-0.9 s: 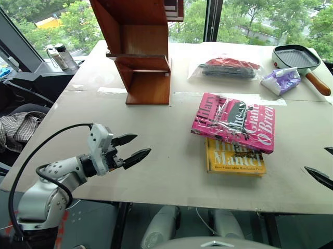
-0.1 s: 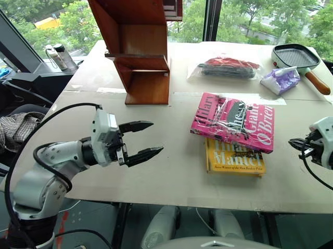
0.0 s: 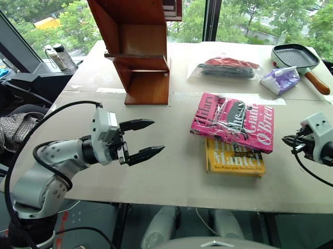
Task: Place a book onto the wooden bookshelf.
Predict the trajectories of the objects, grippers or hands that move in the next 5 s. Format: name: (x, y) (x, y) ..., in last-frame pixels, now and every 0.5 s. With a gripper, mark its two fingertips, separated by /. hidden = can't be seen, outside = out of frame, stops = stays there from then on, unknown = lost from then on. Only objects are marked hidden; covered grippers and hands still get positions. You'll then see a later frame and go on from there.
pink book: (235, 122) (224, 119) (213, 116) (206, 114) (204, 114) (196, 112) (200, 112) (202, 112) (205, 112) (205, 115) (192, 99)
yellow book: (233, 141) (225, 139) (215, 136) (204, 134) (203, 134) (202, 134) (206, 134) (207, 134) (209, 135) (208, 135) (206, 135)
left gripper: (155, 122)/(165, 146) (154, 124)/(165, 148) (154, 126)/(165, 149) (151, 126)/(164, 148) (138, 131)/(151, 153) (130, 132)/(143, 154) (135, 130)/(150, 140) (157, 115)/(162, 129) (185, 102)/(186, 121) (186, 111)/(187, 122) (175, 98)/(176, 107)
right gripper: (284, 136)/(281, 139) (260, 136)/(258, 139) (237, 135)/(236, 138) (241, 134)/(240, 137) (244, 125)/(243, 127) (231, 115)/(229, 118) (246, 125)/(242, 130) (254, 124)/(246, 148) (261, 127)/(249, 157) (265, 129)/(251, 159) (269, 120)/(254, 149)

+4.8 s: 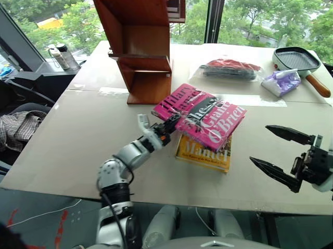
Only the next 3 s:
pink book: (200, 116) (180, 73) (160, 30) (139, 23) (130, 43) (127, 48) (129, 47)
yellow book: (207, 135) (205, 135) (204, 135) (201, 134) (197, 133) stops
left gripper: (181, 115)/(182, 122) (166, 71)/(167, 83) (152, 27)/(152, 44) (138, 17)/(138, 35) (138, 28)/(137, 50) (129, 23)/(133, 56) (118, 21)/(130, 60)
right gripper: (265, 127)/(249, 157) (276, 109)/(260, 138) (288, 92)/(272, 119) (288, 80)/(272, 106) (289, 70)/(274, 98) stops

